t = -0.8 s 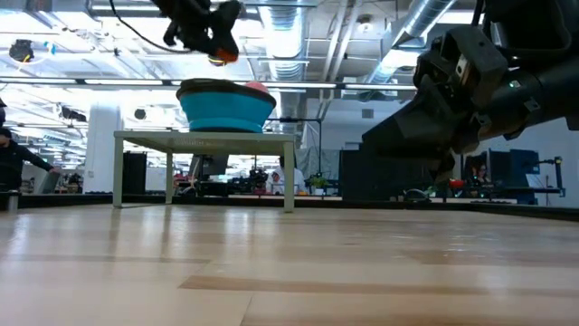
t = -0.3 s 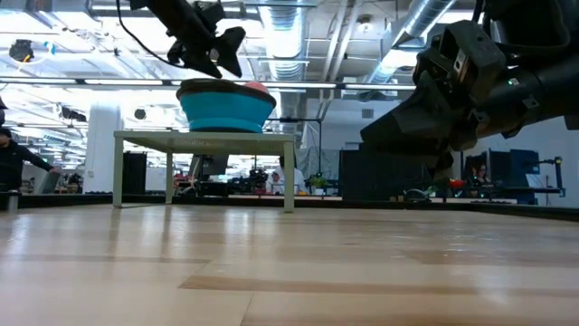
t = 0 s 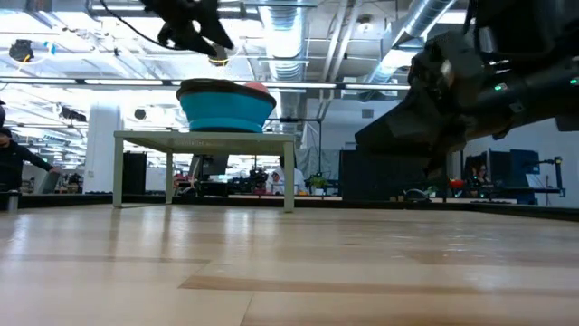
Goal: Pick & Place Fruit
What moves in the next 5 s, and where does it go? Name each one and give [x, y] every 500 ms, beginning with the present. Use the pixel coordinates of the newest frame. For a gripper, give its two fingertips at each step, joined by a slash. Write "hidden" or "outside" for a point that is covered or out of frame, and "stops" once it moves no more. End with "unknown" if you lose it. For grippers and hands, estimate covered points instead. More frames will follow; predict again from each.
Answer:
pink peach: [253, 95] [242, 73] [261, 93] stops
robot's left gripper: [218, 55]/[233, 48] [187, 90]/[191, 75] [184, 82]/[189, 69] [185, 81]/[189, 69] [185, 81]/[189, 68] [185, 81]/[189, 68] [185, 81]/[189, 68] [185, 81]/[189, 68] [188, 63]/[189, 54] [173, 47]/[173, 47] [154, 27]/[154, 27]
robot's right gripper: [355, 142]/[356, 151] [385, 61]/[380, 73] [441, 25]/[434, 37] [448, 35]/[441, 46] [472, 53]/[464, 64] [472, 64]/[464, 74] [466, 71]/[458, 81] stops

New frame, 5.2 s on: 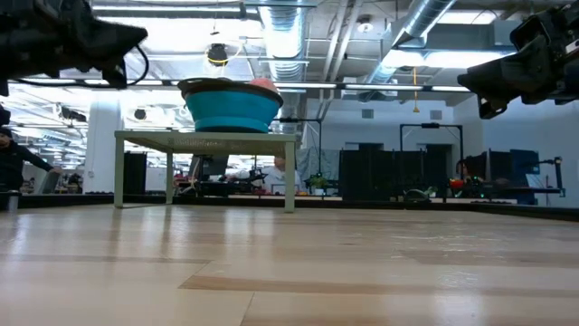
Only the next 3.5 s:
robot's left gripper: [147, 32]/[147, 32] [140, 63]/[139, 63] [144, 101]/[143, 100] [148, 76]/[148, 75] stops

